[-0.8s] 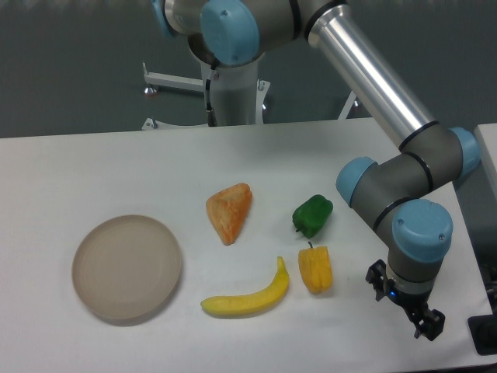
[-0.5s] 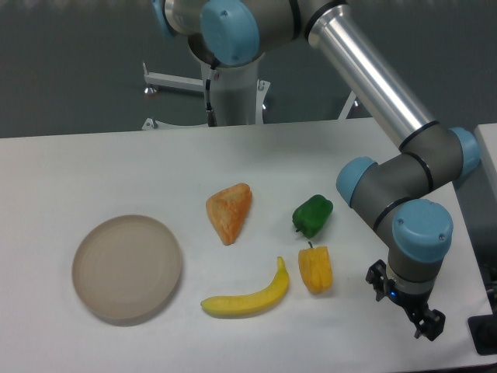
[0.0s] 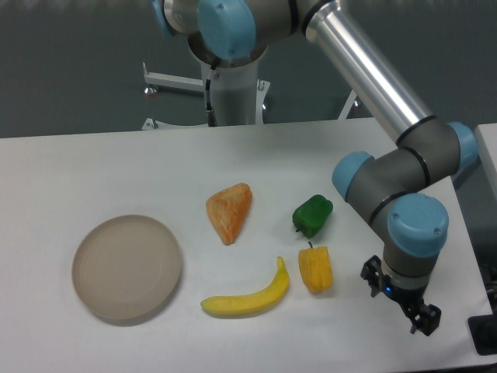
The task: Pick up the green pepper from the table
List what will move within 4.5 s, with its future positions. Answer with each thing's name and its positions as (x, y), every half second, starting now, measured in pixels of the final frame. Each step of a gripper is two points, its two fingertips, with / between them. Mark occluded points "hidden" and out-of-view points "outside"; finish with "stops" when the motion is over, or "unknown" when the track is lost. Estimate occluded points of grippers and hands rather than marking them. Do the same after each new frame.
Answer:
green pepper: (312, 215) (312, 215) (312, 215) (312, 215) (312, 215) (312, 215) (312, 215) (310, 215) (317, 221) (333, 232)
robot gripper: (374, 295)/(412, 332) (340, 252)/(380, 284) (323, 213)/(361, 245) (319, 194)/(353, 225) (313, 191)/(346, 221) (306, 192)/(339, 221) (298, 194)/(331, 223) (295, 199)/(326, 225) (305, 206)/(333, 230) (322, 216)/(350, 240)

